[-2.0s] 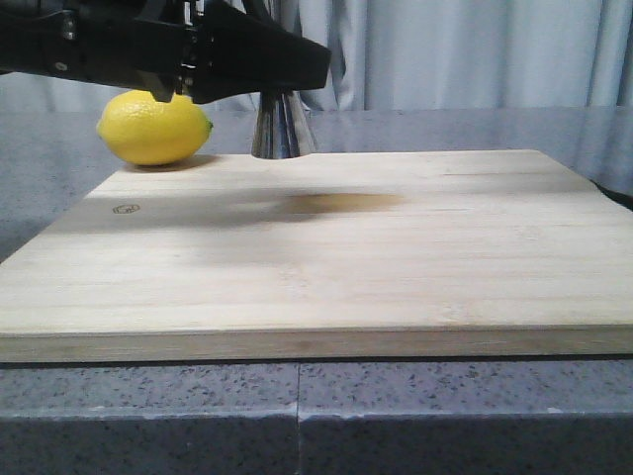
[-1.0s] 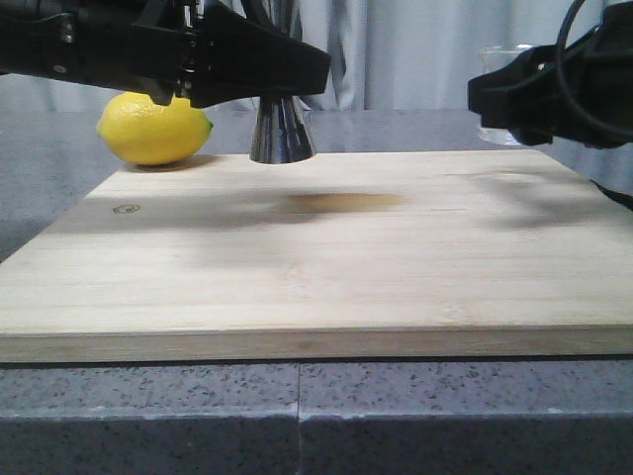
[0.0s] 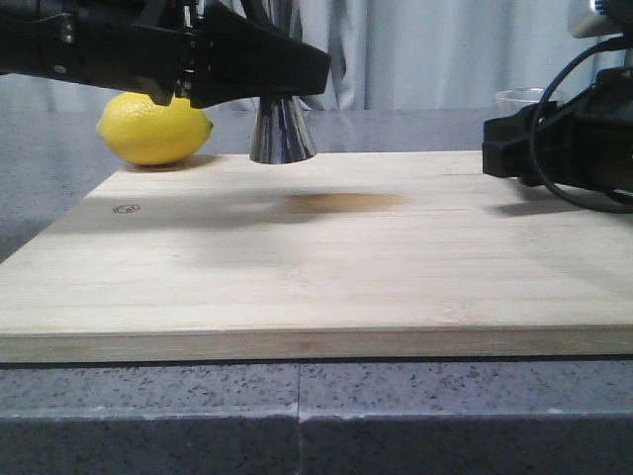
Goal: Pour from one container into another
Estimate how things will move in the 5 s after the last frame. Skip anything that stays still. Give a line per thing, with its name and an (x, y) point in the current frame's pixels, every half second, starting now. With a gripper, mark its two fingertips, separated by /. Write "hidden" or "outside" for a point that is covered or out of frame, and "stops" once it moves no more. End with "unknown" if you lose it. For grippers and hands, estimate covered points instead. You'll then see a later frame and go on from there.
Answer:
steel double-cone jigger: (276, 66) (276, 66) (276, 66) (276, 66) (276, 66) (276, 67) (276, 67) (275, 68) (275, 69) (273, 76) (255, 72)
robot's left gripper: (323, 69)/(326, 70) (323, 69)/(326, 70) (323, 69)/(326, 70) (323, 69)/(326, 70) (323, 69)/(326, 70) (322, 70)/(325, 71) (322, 70)/(325, 72) (322, 70)/(325, 72) (322, 71)/(325, 73) (320, 77)/(323, 79) (300, 87)/(303, 88)
robot's right gripper: (487, 134)/(531, 125) (489, 136)/(532, 127) (488, 136)/(532, 127) (480, 136)/(523, 126) (478, 136)/(523, 125) (473, 137)/(528, 124) (471, 141)/(533, 126) (497, 96)/(565, 81) (520, 21)/(592, 10) outside outside

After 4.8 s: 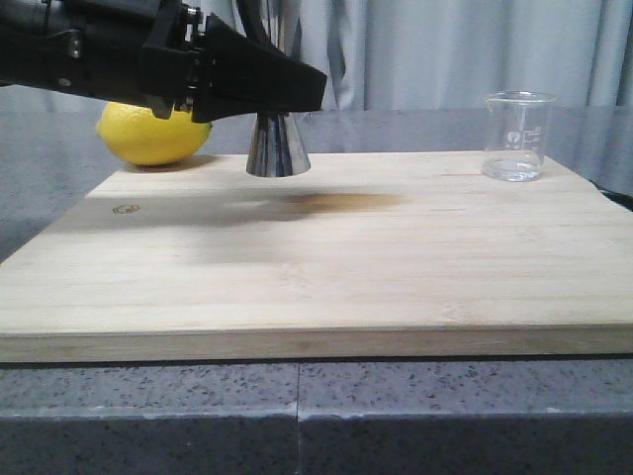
steel double-cone jigger: (272, 79) (238, 67) (238, 76) (233, 92) (233, 94) (231, 104) (230, 109) (229, 112) (230, 118) stops
robot's left gripper: (317, 89)/(321, 91) (280, 78)/(283, 80) (281, 90)/(283, 92) (278, 107)/(280, 110) (278, 106)/(280, 109) (275, 117)/(278, 120) (274, 124)/(276, 127) (274, 124)/(276, 127) (274, 136)/(277, 139) stops

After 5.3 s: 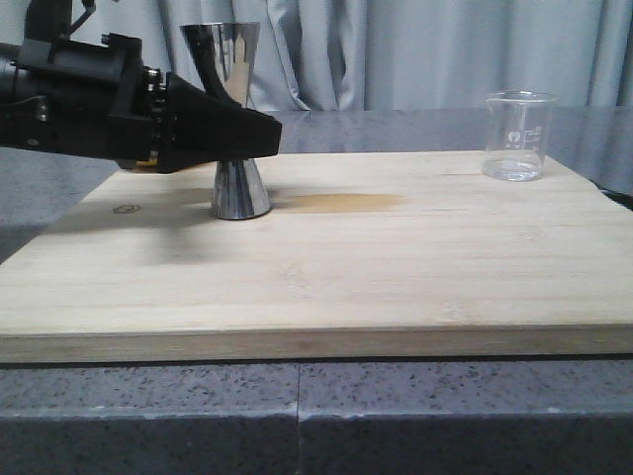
robot's left gripper: (275, 136)/(277, 139) (273, 139)/(277, 145) (272, 138)/(279, 146) (272, 146)/(277, 155) (270, 131)/(274, 141) (247, 121)/(250, 131) (231, 127)/(233, 136) (224, 134)/(225, 142) (195, 109)/(196, 116) (139, 43)/(138, 46) outside

